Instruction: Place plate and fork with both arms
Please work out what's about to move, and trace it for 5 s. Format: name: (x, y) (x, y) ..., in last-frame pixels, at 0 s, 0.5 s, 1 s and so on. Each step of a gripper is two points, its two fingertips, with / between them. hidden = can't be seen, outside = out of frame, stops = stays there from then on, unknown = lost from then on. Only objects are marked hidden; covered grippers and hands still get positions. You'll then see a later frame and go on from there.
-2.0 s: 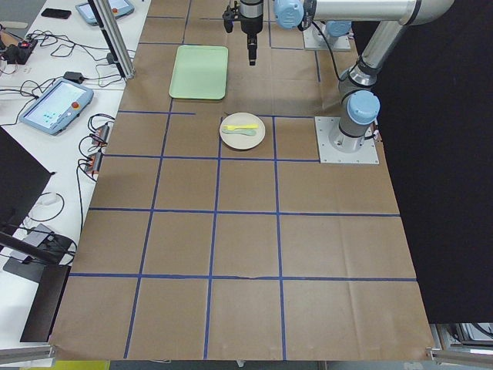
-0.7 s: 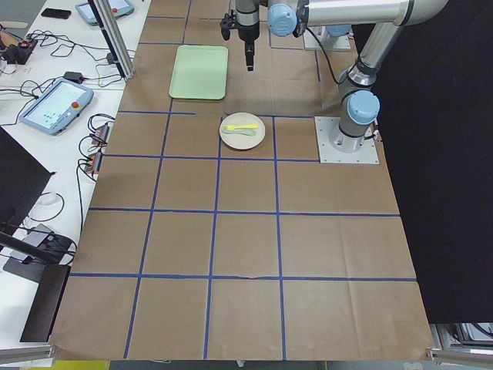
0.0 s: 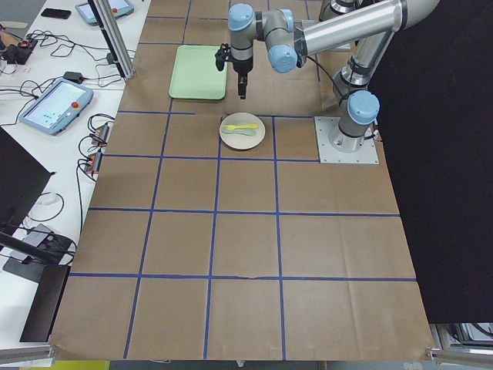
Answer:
round white plate: (243, 131) (243, 131) (243, 131) (242, 127) (242, 124) (238, 116) (226, 93) hidden hidden hidden hidden
robot's left gripper: (243, 99)/(245, 83) (242, 135)/(243, 118) (237, 156)/(238, 139) (241, 158)/(242, 144) (244, 150)/(244, 147) (238, 135)/(238, 134) (230, 113)/(230, 111) (214, 90)/(214, 89) (200, 84)/(200, 83) (196, 87)/(196, 86) (198, 87)/(197, 82)

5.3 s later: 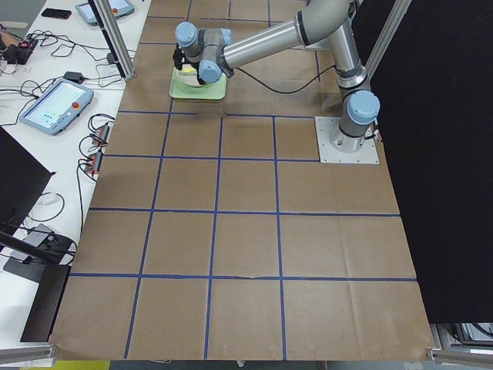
robot's left gripper: (204, 83)/(204, 68) (230, 69)/(229, 53) (253, 68)/(252, 52) (250, 70)/(249, 55) (236, 70)/(236, 54) (234, 73)/(234, 58) stops
robot's right gripper: outside outside outside (207, 12)/(209, 1) (201, 39)/(203, 27) (194, 56)/(196, 45) (195, 61)/(196, 55) (196, 66)/(198, 60) (198, 70)/(199, 64) (196, 72)/(197, 66) (195, 72)/(196, 67)

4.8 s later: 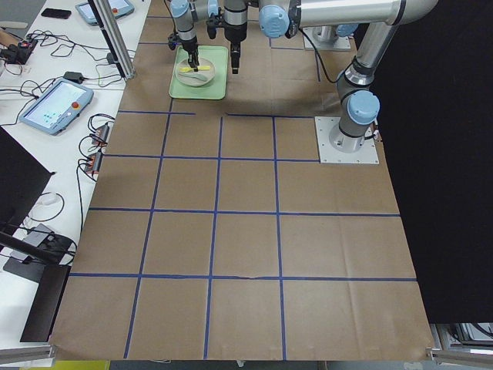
yellow plastic fork: (195, 69) (195, 68) (195, 67) (195, 61) (194, 54) (195, 47) (196, 39) (197, 41) (197, 45) (198, 49) (198, 50)
robot's right gripper: (195, 72)/(196, 67) (195, 72)/(196, 67) (196, 72)/(196, 68) (196, 70)/(196, 69) (195, 62)/(195, 61) (197, 46)/(197, 45) (198, 41)/(199, 40) (197, 50)/(198, 49) (197, 53)/(197, 52) (196, 53)/(197, 45) (200, 31)/(199, 21)

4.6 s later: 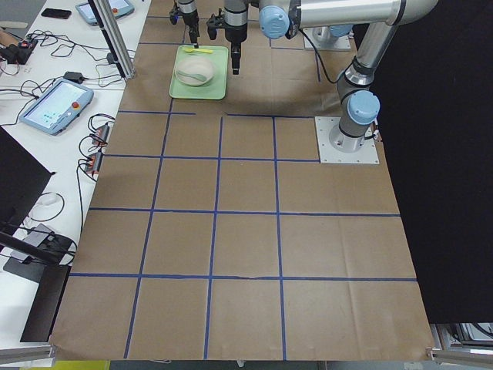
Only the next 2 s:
robot's right gripper: (196, 49)/(197, 39) (203, 23)/(202, 13) (218, 2)/outside outside outside

